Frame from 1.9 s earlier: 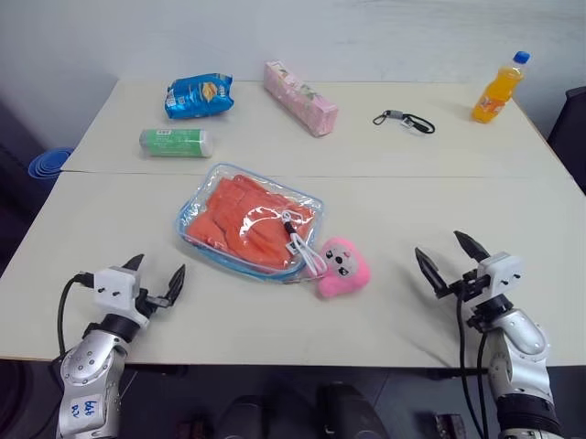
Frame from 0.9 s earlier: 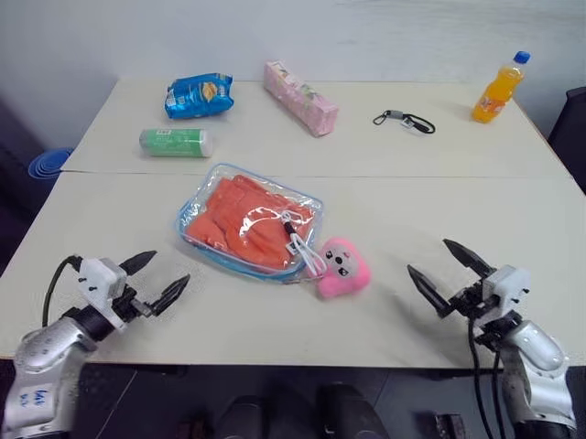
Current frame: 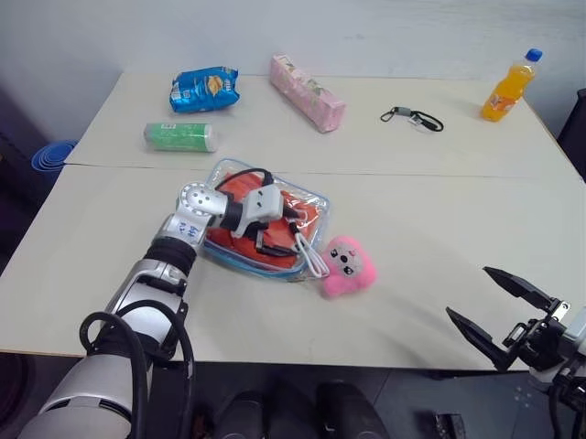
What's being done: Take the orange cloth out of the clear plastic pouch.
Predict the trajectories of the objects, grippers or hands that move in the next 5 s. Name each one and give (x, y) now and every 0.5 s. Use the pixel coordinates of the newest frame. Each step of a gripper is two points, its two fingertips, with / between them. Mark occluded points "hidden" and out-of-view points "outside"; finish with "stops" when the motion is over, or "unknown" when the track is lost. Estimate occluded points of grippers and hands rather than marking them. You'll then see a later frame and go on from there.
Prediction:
clear plastic pouch with blue trim: (258, 219) (258, 219) (258, 219) (258, 219) (258, 219) (262, 217) (266, 214) (292, 227) (314, 229) (336, 230) (341, 230)
orange cloth: (257, 219) (257, 219) (257, 219) (257, 219) (257, 219) (261, 217) (266, 214) (292, 226) (314, 228) (335, 229) (340, 230)
pink plush toy: (347, 267) (347, 267) (347, 267) (347, 267) (347, 267) (347, 267) (347, 267) (369, 287) (384, 296) (399, 305) (402, 306)
white lanyard: (307, 242) (314, 251) (275, 186) (174, 215) (95, 240) hidden hidden (97, 240) stops
left gripper: (302, 216)/(299, 253) (318, 238)/(316, 246) (265, 180)/(264, 185) (152, 204)/(172, 207) (49, 208)/(93, 217) (120, 218)/(145, 226) (190, 227)/(196, 236) (248, 257)/(248, 267) (270, 254)/(273, 272) (293, 251)/(297, 278) (259, 260)/(259, 303)
right gripper: (446, 307)/(483, 267) (437, 300)/(475, 255) (405, 283)/(436, 237) (389, 291)/(414, 246) (385, 304)/(406, 258) (393, 310)/(416, 264) (402, 316)/(427, 271) (416, 319)/(445, 276) (425, 316)/(456, 277) (434, 313)/(468, 279) (396, 304)/(427, 284)

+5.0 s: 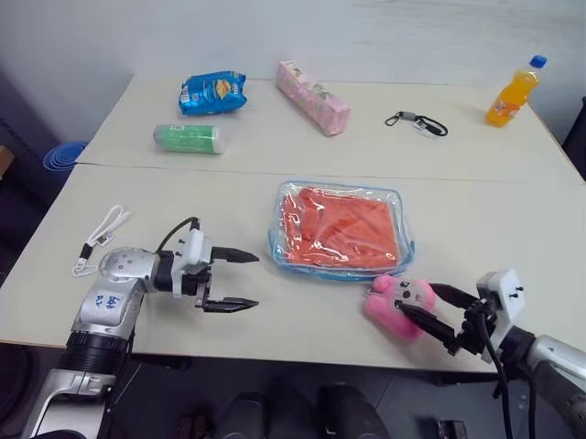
clear plastic pouch with blue trim: (341, 230) (337, 229) (335, 229) (331, 225) (325, 223) (325, 220) (325, 219) (328, 220) (340, 225) (348, 228) (354, 231)
orange cloth: (340, 230) (335, 227) (333, 228) (329, 223) (324, 222) (325, 218) (325, 217) (328, 218) (339, 224) (346, 228) (352, 230)
pink plush toy: (402, 306) (400, 294) (360, 300) (352, 298) (347, 297) (350, 296) (356, 295) (339, 294) (254, 262) (239, 250) (244, 245)
left gripper: (259, 260)/(259, 303) (262, 273)/(266, 316) (267, 270)/(273, 313) (264, 277)/(267, 320) (264, 269)/(264, 316) (288, 262)/(288, 310) (344, 269)/(344, 312) (332, 282)/(331, 297) (247, 252)/(247, 259) (241, 237)/(240, 257) (259, 229)/(257, 266)
right gripper: (396, 304)/(427, 284) (400, 290)/(423, 280) (360, 296)/(377, 284) (386, 312)/(398, 272) (386, 287)/(391, 244) (386, 262)/(382, 249) (386, 253)/(381, 248) (388, 257)/(382, 252) (402, 266)/(397, 261) (410, 284)/(413, 265) (415, 304)/(429, 269)

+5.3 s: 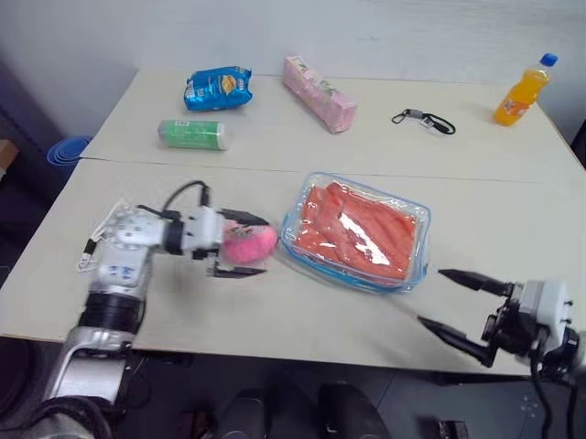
clear plastic pouch with blue trim: (357, 233) (358, 233) (363, 230) (367, 229) (361, 225) (357, 222) (356, 221) (355, 219) (358, 219) (357, 218) (351, 221)
orange cloth: (355, 231) (356, 231) (360, 228) (362, 227) (355, 223) (352, 220) (350, 220) (348, 218) (355, 229) (378, 273) (448, 255)
pink plush toy: (247, 241) (258, 240) (263, 236) (266, 236) (263, 237) (262, 238) (262, 238) (262, 238) (262, 238) (262, 237) (257, 237)
left gripper: (269, 224)/(266, 271) (297, 233)/(292, 255) (305, 235)/(303, 239) (310, 229)/(309, 233) (309, 235)/(308, 240) (309, 239)/(308, 243) (310, 240)/(309, 243) (312, 239)/(311, 243) (314, 236)/(313, 240) (307, 226)/(306, 230) (297, 226)/(296, 229)
right gripper: (418, 316)/(438, 271) (395, 326)/(422, 284) (368, 315)/(394, 273) (335, 284)/(358, 244) (331, 264)/(359, 236) (331, 258)/(358, 234) (334, 262)/(350, 237) (335, 247)/(343, 233) (358, 248)/(360, 244) (412, 278)/(413, 273) (491, 255)/(492, 249)

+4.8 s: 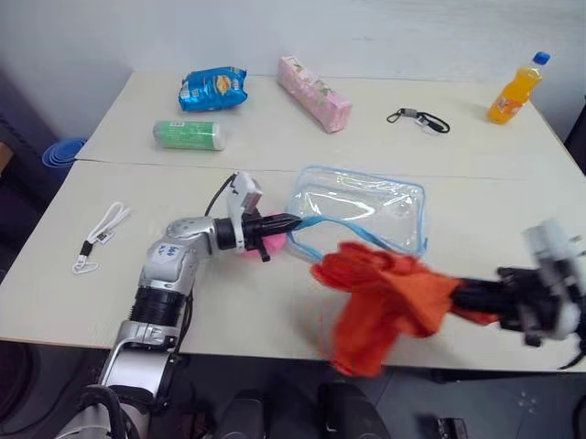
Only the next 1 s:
clear plastic pouch with blue trim: (357, 218) (342, 225) (340, 225)
orange cloth: (392, 299) (531, 189) (503, 268)
pink plush toy: (262, 236) (250, 238) (248, 238)
left gripper: (303, 219)/(302, 223) (288, 235)/(287, 239) (287, 237)/(287, 241)
right gripper: (444, 296)/(445, 290) (560, 194)/(562, 187) (515, 303)/(519, 293)

